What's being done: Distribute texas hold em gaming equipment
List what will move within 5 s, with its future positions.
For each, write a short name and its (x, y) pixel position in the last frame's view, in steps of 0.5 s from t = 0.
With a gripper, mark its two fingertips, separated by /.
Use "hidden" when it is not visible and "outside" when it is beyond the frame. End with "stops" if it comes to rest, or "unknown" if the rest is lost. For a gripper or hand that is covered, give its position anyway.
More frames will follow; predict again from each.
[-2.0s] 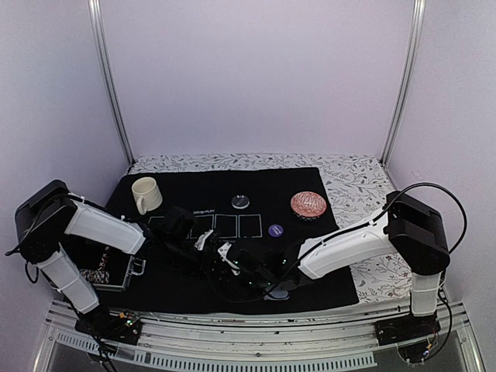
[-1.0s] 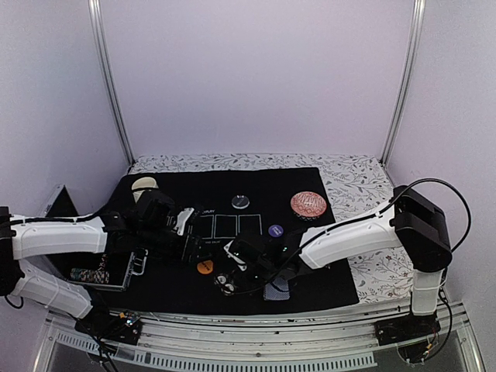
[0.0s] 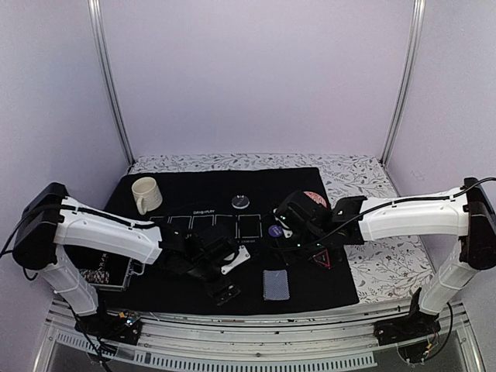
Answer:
left gripper: (230, 298)/(240, 291) (227, 295)/(238, 288) (224, 287)/(234, 280) (224, 285)/(236, 278) (228, 289)/(241, 280) (232, 292)/(244, 284) (231, 292)/(242, 284) (230, 292)/(242, 285) (231, 293)/(243, 286) (232, 295)/(244, 288) (232, 298)/(244, 291)
right gripper: (286, 264)/(277, 254) (286, 264)/(277, 254) (286, 264)/(277, 254) (286, 264)/(277, 254) (289, 266)/(279, 255) (291, 267)/(281, 256) (292, 267)/(282, 256) (293, 268)/(283, 257) (295, 268)/(285, 257) stops

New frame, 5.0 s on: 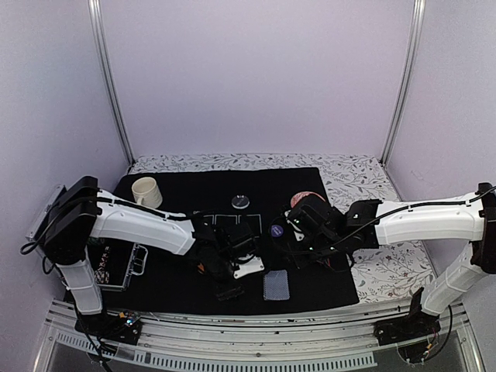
left gripper: (232, 298)/(244, 291) (231, 295)/(243, 289) (230, 292)/(242, 285) (214, 276)/(227, 268) (189, 251)/(200, 242) (162, 233)/(172, 225) (155, 229)/(165, 220) (157, 229)/(167, 220) stops
right gripper: (298, 269)/(288, 258) (298, 269)/(288, 258) (298, 269)/(288, 258) (298, 269)/(288, 258) (265, 266)/(255, 255) (229, 271)/(219, 262) (220, 280)/(210, 272) (222, 285)/(211, 276) (221, 290)/(210, 281) (219, 309)/(202, 294) (238, 335)/(222, 322)

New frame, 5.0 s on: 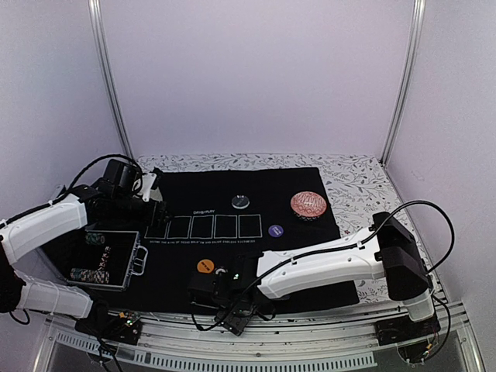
left gripper: (157, 229)/(170, 219) (159, 229)/(170, 220) (159, 229)/(171, 220) (159, 229)/(171, 220) (159, 229)/(171, 220) (159, 229)/(171, 220) (159, 229)/(171, 220) (158, 228)/(171, 219) (162, 216)/(176, 202) (197, 239)/(210, 209) (238, 287)/(255, 244)
right gripper: (238, 336)/(222, 322) (244, 331)/(230, 321) (245, 329)/(231, 320) (244, 329)/(230, 320) (243, 328)/(230, 319) (244, 325)/(230, 316) (245, 315)/(233, 308) (246, 308)/(234, 301) (254, 294)/(242, 285) (286, 261)/(274, 248) (321, 230)/(309, 212)

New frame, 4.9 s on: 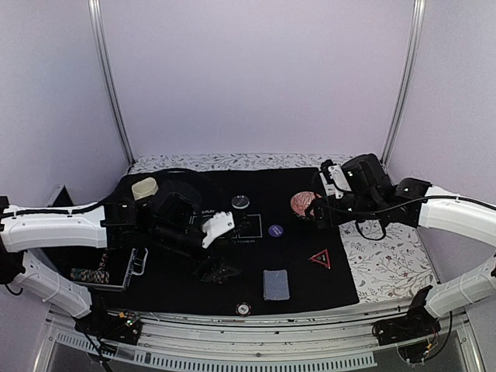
black and orange poker chip stack: (243, 310) (243, 310) (243, 310) (243, 310) (243, 310) (243, 310) (243, 310) (243, 310) (240, 288) (227, 274) (220, 272)
left gripper: (237, 274)/(247, 228) (235, 308)/(264, 279) (235, 317)/(271, 301) (239, 319)/(276, 306) (241, 319)/(277, 308) (241, 319)/(277, 308) (242, 319)/(277, 307) (243, 319)/(277, 307) (237, 293)/(267, 272) (219, 277)/(238, 260) (211, 274)/(225, 263)
right gripper: (319, 229)/(307, 212) (322, 235)/(310, 217) (322, 241)/(309, 225) (321, 244)/(308, 228) stops

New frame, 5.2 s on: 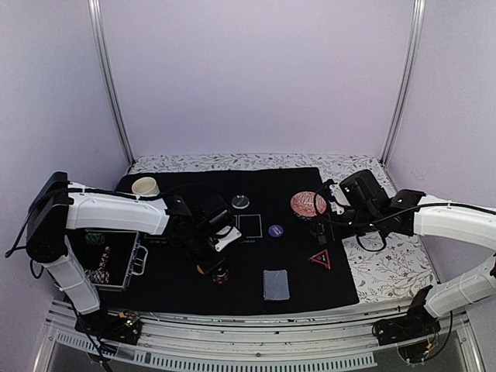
left gripper: (212, 274)/(226, 263) (215, 277)/(228, 266) (201, 250)/(214, 236) (183, 235)/(195, 221) (163, 231)/(175, 219) (148, 228)/(160, 218) (148, 228)/(161, 218) (149, 228)/(161, 218) (141, 224)/(150, 212) (131, 219)/(135, 205) (115, 218)/(118, 203)
right gripper: (321, 245)/(308, 229) (321, 245)/(308, 229) (298, 243)/(285, 229) (270, 253)/(256, 239) (240, 272)/(225, 257) (220, 287)/(204, 273) (221, 287)/(206, 275) (217, 291)/(201, 277) (238, 275)/(224, 258) (269, 251)/(258, 231) (295, 230)/(285, 207)

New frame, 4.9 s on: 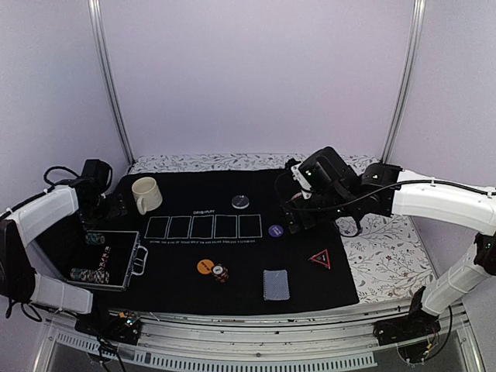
left gripper: (122, 215)/(124, 199) (102, 226)/(112, 216) (90, 234)/(107, 230) (91, 237)/(108, 234) (90, 238)/(107, 235) (89, 238)/(106, 234) (88, 237)/(105, 234) (87, 237)/(104, 235) (88, 238)/(104, 236) stops

